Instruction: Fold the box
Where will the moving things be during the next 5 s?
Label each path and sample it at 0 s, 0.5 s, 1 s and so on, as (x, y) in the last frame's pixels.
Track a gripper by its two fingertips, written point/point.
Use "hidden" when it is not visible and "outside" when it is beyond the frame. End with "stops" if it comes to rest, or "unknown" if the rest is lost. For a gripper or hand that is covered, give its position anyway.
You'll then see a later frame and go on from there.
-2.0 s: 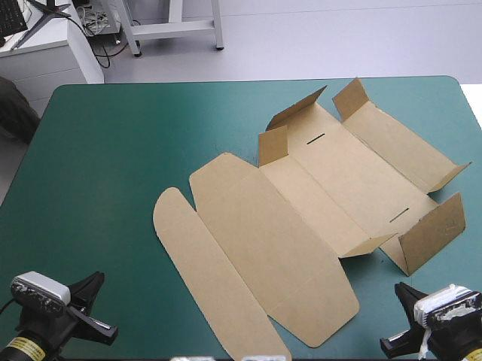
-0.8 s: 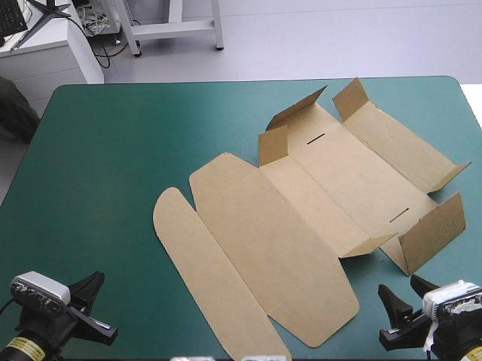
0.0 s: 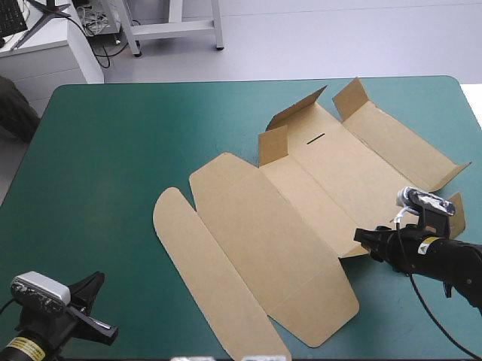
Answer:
brown cardboard box: (309, 212) (309, 212) (307, 216) (296, 231) (284, 229) (269, 229) (253, 228) (243, 234) (239, 248) stops
right gripper: (374, 255)/(384, 232) (371, 242)/(391, 252) (363, 243)/(371, 248) (362, 238)/(366, 240) (347, 203)/(352, 203) (317, 187)/(320, 186) (286, 172)/(288, 169) (264, 168)/(265, 164) (252, 176)/(253, 172) (246, 159)/(249, 148) (264, 124)/(273, 113)

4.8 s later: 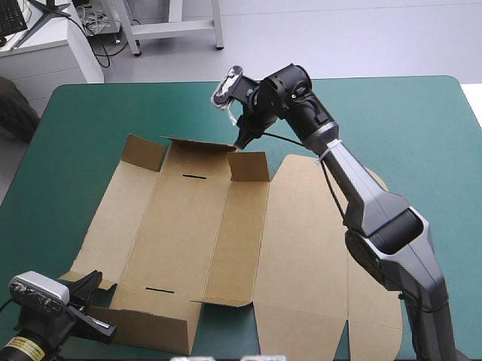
left gripper: (96, 272)/(101, 274) (96, 272)/(101, 274) (95, 271)/(101, 274) (91, 270)/(105, 275) (86, 267)/(114, 278) (80, 252)/(121, 268) (81, 216)/(123, 223) (94, 203)/(117, 191) (103, 216)/(115, 197) (108, 231)/(122, 218) (113, 242)/(126, 235)
right gripper: (243, 134)/(249, 121) (305, 105)/(323, 95) (376, 240)/(386, 234) (377, 265)/(384, 261) (378, 281)/(383, 278) stops

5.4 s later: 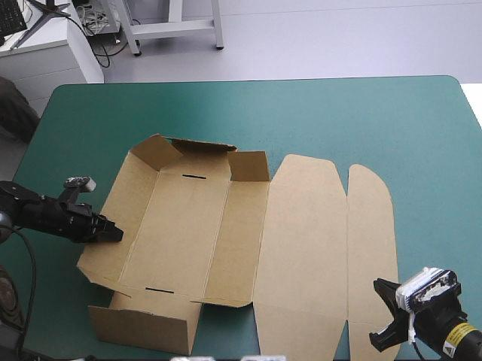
brown cardboard box: (241, 250) (246, 248) (237, 236) (248, 243) (252, 253) (249, 254) (249, 251) (249, 250) stops
left gripper: (118, 238)/(123, 235) (129, 211)/(133, 207) (165, 144)/(166, 148) (204, 147)/(204, 152) (223, 156)/(223, 160) (222, 152)/(222, 156) (223, 145)/(223, 149) (225, 144)/(225, 149) (225, 143)/(225, 148) (224, 143)/(224, 147) (220, 142)/(220, 147)
right gripper: (375, 283)/(380, 279) (375, 283)/(380, 279) (375, 283)/(380, 279) (375, 283)/(380, 279) (375, 283)/(380, 279) (375, 283)/(380, 279) (374, 283)/(382, 278) (372, 283)/(386, 274) (371, 279)/(395, 269) (388, 236)/(418, 230) (387, 168)/(417, 164)

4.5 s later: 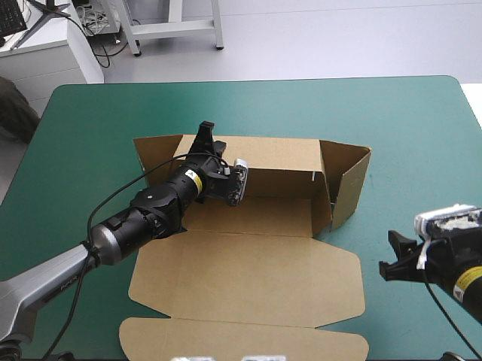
brown cardboard box: (249, 249) (246, 248) (244, 249) (244, 249) (243, 250) (241, 251) stops
right gripper: (390, 232)/(420, 226) (386, 162)/(417, 158) (364, 127)/(388, 122) (339, 126)/(358, 119) (334, 141)/(351, 134) (333, 170)/(347, 160) (322, 191)/(336, 179) (310, 198)/(327, 189) (299, 201)/(322, 194) (294, 191)/(319, 187) (298, 188)/(315, 185)

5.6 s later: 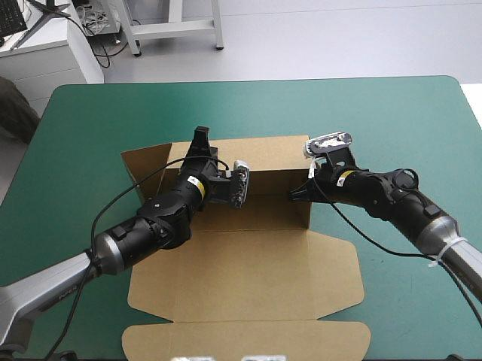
brown cardboard box: (240, 252) (247, 253) (248, 253) (261, 251) (288, 246) (287, 244) (286, 243) (282, 244) stops
left gripper: (216, 148)/(216, 153) (228, 169)/(228, 178) (211, 149)/(217, 167) (162, 131)/(177, 151) (85, 133)/(112, 146) (90, 202)/(104, 208) (86, 243)/(92, 245) (77, 249)/(83, 250) stops
right gripper: (304, 187)/(310, 186) (302, 181)/(308, 180) (307, 181)/(312, 180) (321, 177)/(326, 176) (343, 166)/(348, 166) (331, 159)/(336, 159) (323, 156)/(328, 156) (314, 153)/(327, 151) (312, 136)/(335, 131) (316, 141)/(337, 136) (316, 152)/(330, 148)

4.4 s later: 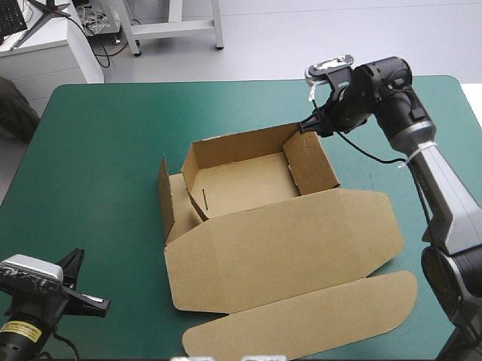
brown cardboard box: (282, 242) (282, 243) (282, 243) (284, 240) (291, 229) (298, 218) (303, 212) stops
left gripper: (77, 249)/(83, 250) (77, 251)/(83, 252) (78, 253)/(84, 254) (77, 253)/(87, 255) (72, 249)/(94, 254) (68, 245)/(101, 252) (70, 225)/(110, 233) (90, 190)/(121, 195) (129, 175)/(139, 178) (171, 174)/(173, 179) (189, 168)/(190, 173)
right gripper: (316, 138)/(338, 132) (316, 149)/(332, 145) (317, 160)/(326, 158) (324, 164)/(329, 163) (341, 157)/(346, 155) (358, 149)/(364, 148) (368, 145)/(374, 144) stops

